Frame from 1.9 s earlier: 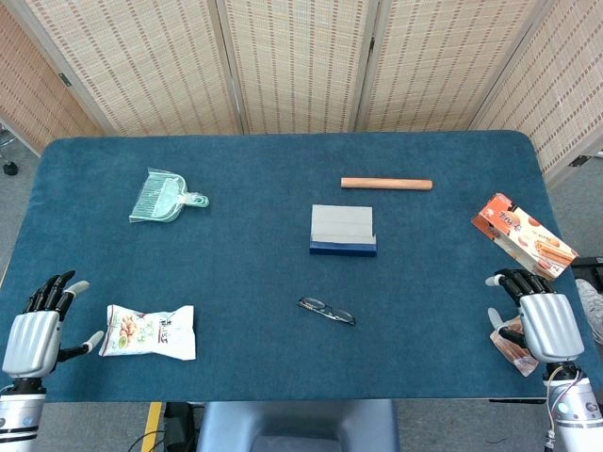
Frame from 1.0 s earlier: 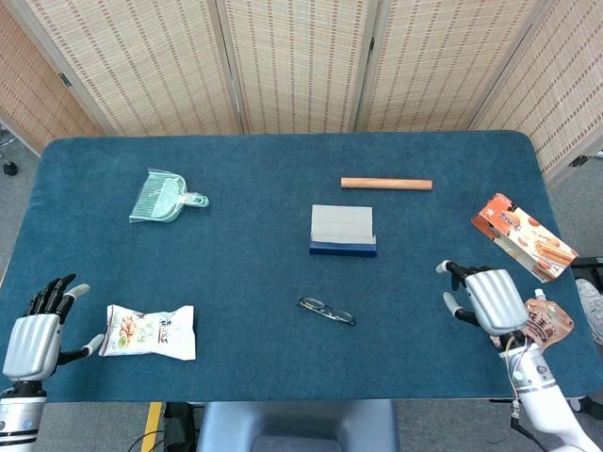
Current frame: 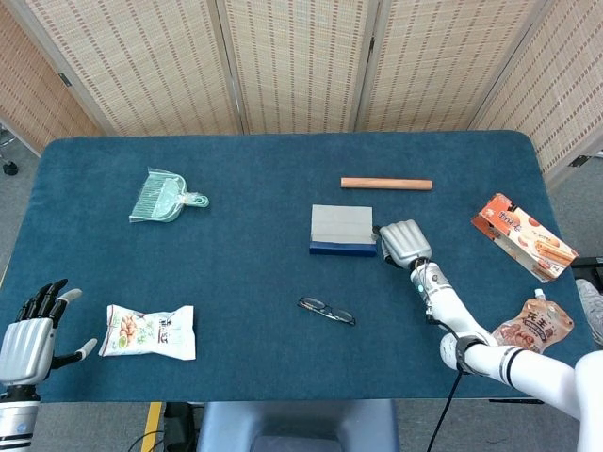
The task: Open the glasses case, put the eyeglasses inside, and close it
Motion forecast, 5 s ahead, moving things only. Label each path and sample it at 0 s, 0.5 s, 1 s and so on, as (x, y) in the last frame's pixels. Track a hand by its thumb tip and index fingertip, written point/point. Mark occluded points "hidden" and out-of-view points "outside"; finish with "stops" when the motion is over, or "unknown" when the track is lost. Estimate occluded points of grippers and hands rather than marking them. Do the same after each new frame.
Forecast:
blue glasses case: (343, 231) (344, 234) (347, 246) (348, 247) (355, 248) (375, 249) (373, 249) (364, 255) (340, 257) (334, 256) (332, 256)
left robot hand: (95, 341)/(80, 292) (94, 340)/(79, 291) (93, 341)/(77, 292) (85, 345)/(69, 296) (82, 347)/(65, 298) (86, 345)/(70, 297) (93, 344)/(78, 295) (90, 346)/(74, 297) (84, 348)/(67, 300) stops
right robot hand: (383, 243)/(374, 235) (371, 250)/(363, 239) (366, 270)/(356, 258) (338, 267)/(327, 256) (326, 260)/(316, 248) (359, 247)/(349, 234) (395, 266)/(383, 252) (363, 285)/(350, 270) (329, 276)/(314, 252) (334, 293)/(312, 258) (332, 310)/(313, 272)

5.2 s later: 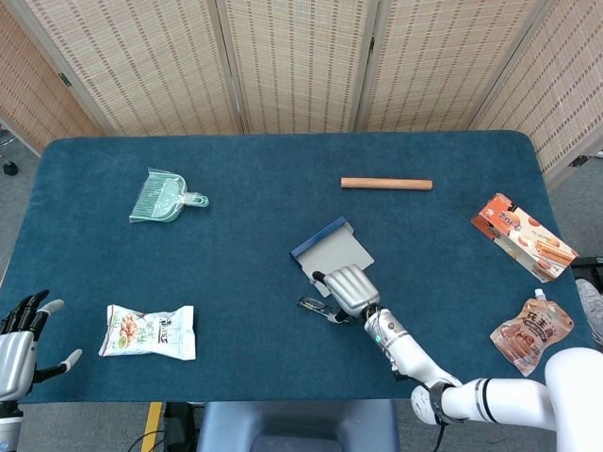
eyeglasses: (327, 311) (326, 312) (328, 321) (329, 322) (329, 323) (331, 325) (333, 311) (335, 276) (332, 265) stops
right robot hand: (330, 317)/(314, 279) (331, 337)/(310, 298) (337, 344)/(317, 312) (345, 334)/(330, 304) (334, 330)/(322, 304) (333, 325)/(327, 311) (336, 312)/(331, 299) (338, 278)/(330, 265) (336, 268)/(324, 253) (335, 270)/(315, 241) (325, 276)/(295, 231)

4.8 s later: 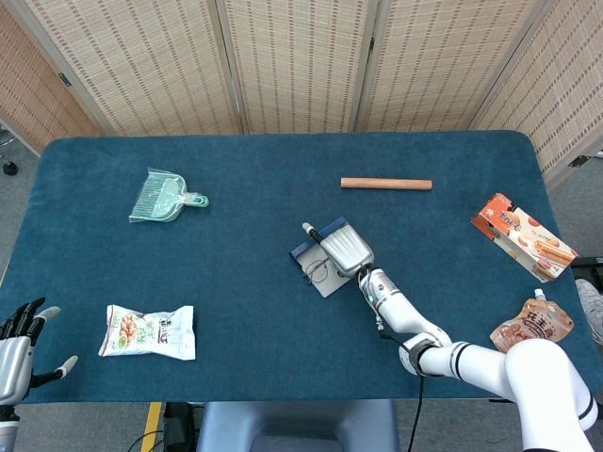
eyeglasses: (329, 266) (330, 259) (331, 258) (336, 254) (341, 254) (341, 260) (338, 257) (328, 252) (322, 249) stops
left robot hand: (76, 358)/(58, 309) (69, 360)/(51, 311) (66, 362)/(47, 314) (66, 363)/(47, 315) (67, 363)/(47, 315) (68, 364)/(49, 316) (65, 366)/(46, 319) (59, 367)/(39, 320) (58, 368)/(38, 321) (67, 364)/(47, 317) (71, 363)/(52, 315)
right robot hand: (336, 271)/(305, 226) (309, 284)/(279, 239) (300, 283)/(272, 237) (307, 276)/(280, 230) (319, 272)/(291, 224) (341, 266)/(313, 218) (339, 258)/(317, 213) (326, 251)/(302, 205) (319, 253)/(293, 206) (333, 278)/(313, 241) (338, 295)/(323, 266)

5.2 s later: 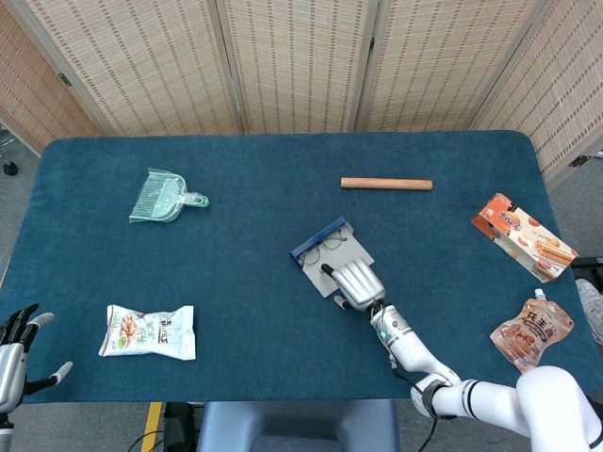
blue glasses case: (332, 256) (332, 256) (331, 255) (330, 249) (328, 245) (333, 237) (338, 257) (335, 266) (327, 264) (323, 260) (323, 260)
eyeglasses: (322, 249) (322, 249) (321, 248) (321, 242) (321, 242) (327, 234) (332, 255) (332, 265) (328, 265) hidden hidden
right robot hand: (336, 299)/(321, 269) (332, 297)/(318, 269) (328, 295)/(314, 268) (324, 286)/(312, 264) (322, 275)/(311, 253) (332, 266)/(322, 247) (339, 283)/(328, 266) (331, 286)/(318, 271) (316, 280)/(298, 256) (313, 270)/(283, 231) (319, 268)/(290, 226)

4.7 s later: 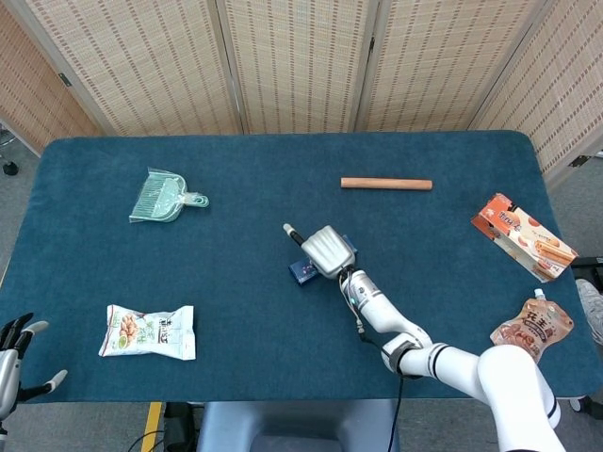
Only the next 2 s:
right robot hand: (314, 266)/(286, 227) (322, 268)/(292, 225) (328, 270)/(306, 236) (331, 269)/(313, 240) (343, 268)/(321, 228)

